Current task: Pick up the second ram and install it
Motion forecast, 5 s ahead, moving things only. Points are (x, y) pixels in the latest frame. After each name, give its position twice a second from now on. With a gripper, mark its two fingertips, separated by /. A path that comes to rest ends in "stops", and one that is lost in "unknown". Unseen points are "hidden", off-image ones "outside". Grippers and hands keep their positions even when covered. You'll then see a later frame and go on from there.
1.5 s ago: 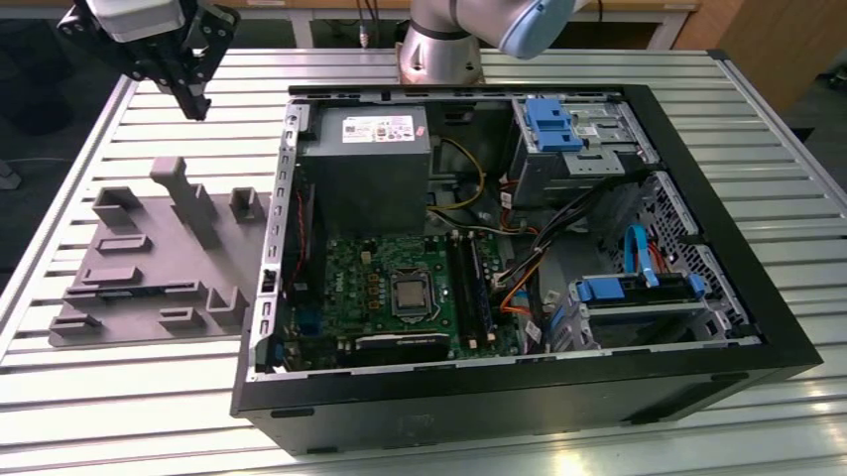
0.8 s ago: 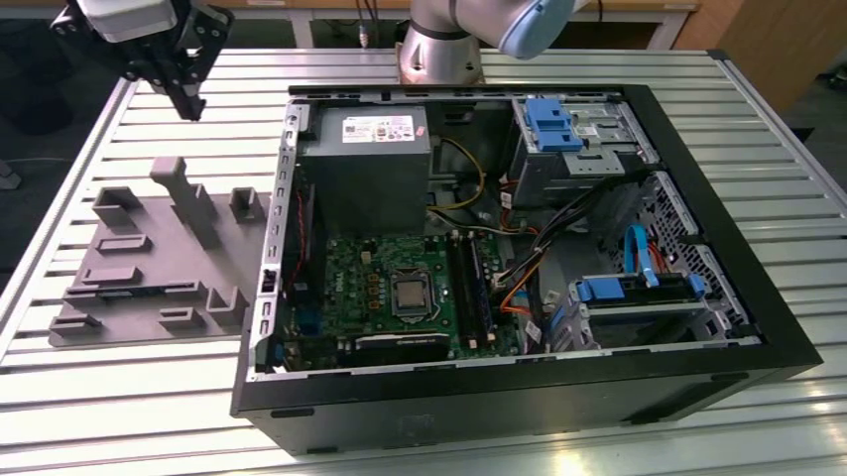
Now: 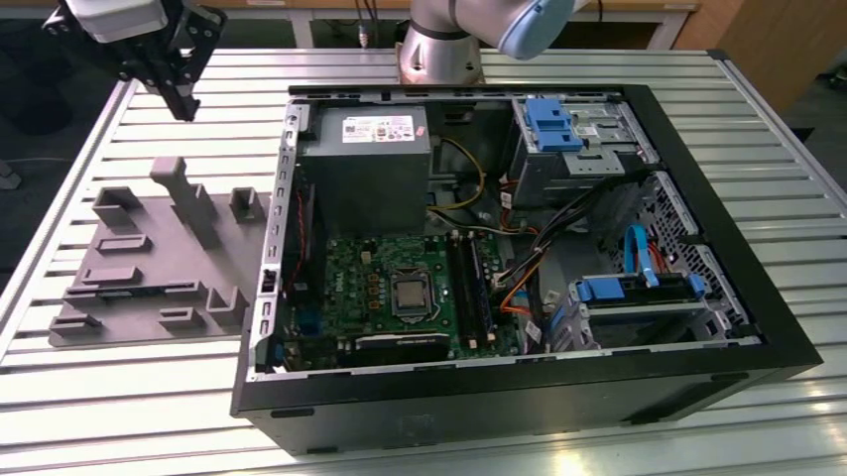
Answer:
gripper: (191, 119)/(191, 119) (187, 119)/(187, 119) (184, 119)/(183, 119) (180, 119)/(179, 119) (176, 119)/(175, 119) (172, 120)/(171, 120) (168, 120)/(168, 120) (165, 120)/(164, 120) (161, 120)/(160, 120) (157, 120)/(156, 120) (153, 121)/(153, 121)

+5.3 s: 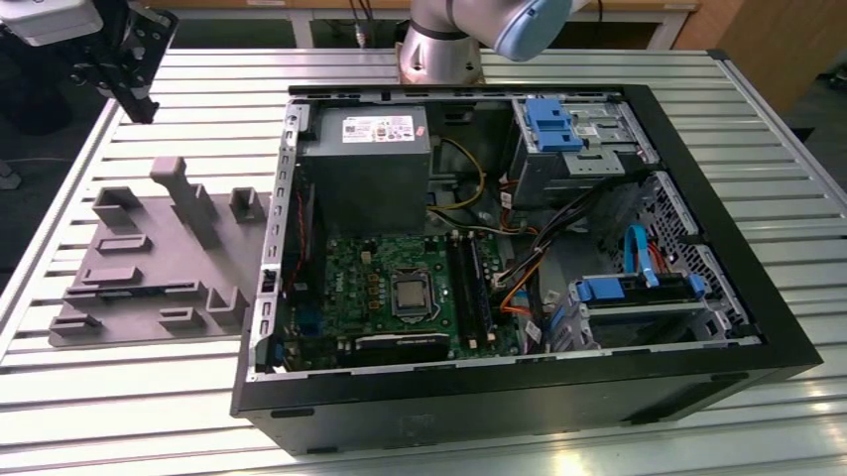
gripper: (151, 121)/(150, 121) (143, 121)/(142, 121) (136, 122)/(135, 122) (130, 123)/(129, 123) (128, 123)/(127, 123) (127, 123)/(127, 123) (125, 126)/(124, 126) (115, 131)/(115, 131) (91, 131)/(90, 131) (72, 132)/(71, 132) (69, 133)/(68, 133)

